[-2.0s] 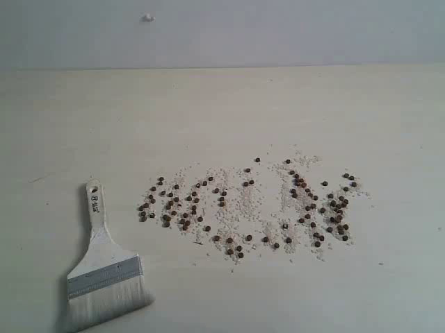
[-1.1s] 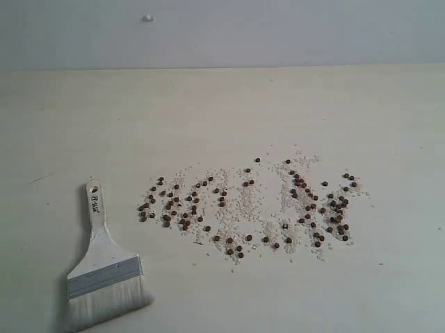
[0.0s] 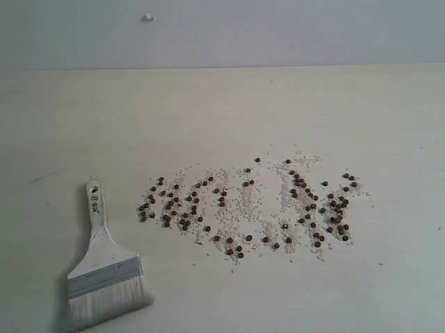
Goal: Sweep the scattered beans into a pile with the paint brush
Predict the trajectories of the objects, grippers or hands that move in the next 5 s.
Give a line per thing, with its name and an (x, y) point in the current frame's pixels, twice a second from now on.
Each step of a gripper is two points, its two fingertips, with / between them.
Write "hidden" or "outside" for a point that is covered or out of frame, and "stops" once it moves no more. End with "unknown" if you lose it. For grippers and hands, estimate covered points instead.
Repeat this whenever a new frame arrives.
white paint brush: (106, 271) (106, 271) (106, 271) (106, 271) (106, 271) (106, 271) (106, 271) (106, 271) (106, 271) (109, 270) (113, 261)
robot's right gripper: outside (391, 138)/(392, 138) (238, 178)/(239, 177) (163, 78)/(171, 80) (98, 123)/(107, 122) (120, 184)/(149, 175) (79, 205)/(120, 190) (84, 222)/(124, 207) (75, 225)/(116, 211) (98, 232)/(136, 215) (99, 230)/(135, 217)

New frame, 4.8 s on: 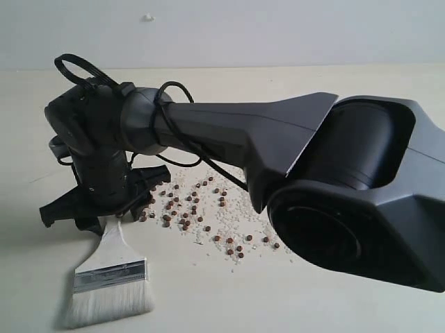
white paint brush: (111, 269) (114, 249) (118, 229) (107, 187) (44, 123) (47, 118) (224, 60) (386, 40) (419, 73) (409, 117) hidden
robot's right gripper: (100, 230)/(137, 215) (103, 231)/(124, 223) (102, 225)/(122, 215) (62, 152)/(86, 139) outside/(4, 50) outside/(3, 15) outside outside outside (413, 17)/outside outside

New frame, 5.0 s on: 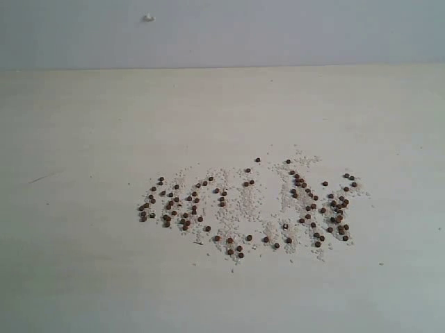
white paint brush: hidden (438, 156) (318, 121) (235, 106) (216, 95) (230, 62) (245, 60) (234, 74) (223, 84) (222, 92) (224, 99)
robot's left gripper: outside outside outside outside outside outside (34, 37)/(35, 37) (122, 85)/(137, 84) (139, 85)/(158, 85) (156, 88)/(178, 90) (167, 83)/(190, 88)
robot's right gripper: outside (411, 166)/(424, 135) (268, 56)/(293, 36) (220, 37)/(240, 27) (197, 39)/(216, 29) outside/(255, 2) outside (230, 14)/(251, 21) (224, 30)/(246, 36) (219, 32)/(240, 39) (219, 40)/(241, 45)

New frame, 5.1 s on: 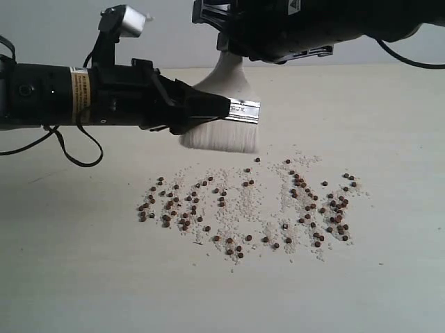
white paint brush: (224, 100) (221, 100) (224, 103) (225, 104) (222, 97) (233, 101) (203, 99) (180, 93) (180, 85) (180, 81) (182, 86)
robot's left gripper: (169, 84)/(192, 89) (175, 87)/(183, 88) (177, 88)/(184, 89) (180, 92)/(186, 94) (177, 81)/(182, 81) (191, 83)/(192, 87) (135, 81)/(137, 84) (132, 83)/(134, 87) (131, 70)/(133, 74) (131, 68)/(133, 72) (131, 72)/(133, 77)
robot's right gripper: (219, 41)/(240, 47) (219, 42)/(240, 48) (206, 39)/(250, 51) (301, 3)/outside outside outside outside (385, 32)/(385, 32) (334, 51)/(334, 51) (300, 20)/(301, 20) (303, 30)/(303, 29)

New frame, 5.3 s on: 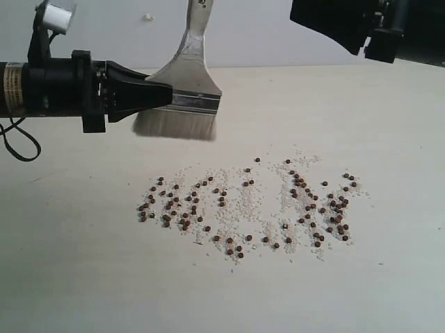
white paint brush: (183, 89) (184, 96) stops
robot's left gripper: (135, 77)/(138, 81) (137, 86)/(139, 91) stops
robot's right gripper: (287, 3)/(290, 1) outside (229, 6)/outside (192, 13)/outside (188, 9)/outside outside outside outside outside outside outside

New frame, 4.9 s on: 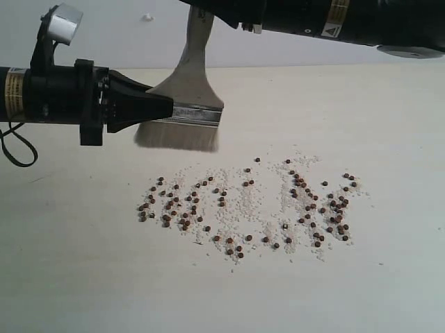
white paint brush: (184, 99) (191, 100) (232, 89) (332, 72) (419, 97) (432, 144) (435, 155) (434, 164) (416, 160) (395, 153) (378, 146)
robot's left gripper: (137, 89)/(140, 94) (136, 85)/(141, 94) (118, 67)/(129, 79) (107, 52)/(107, 52) (1, 34)/(2, 34) outside stops
robot's right gripper: outside outside outside outside outside outside outside outside outside outside (421, 5)/(428, 8)

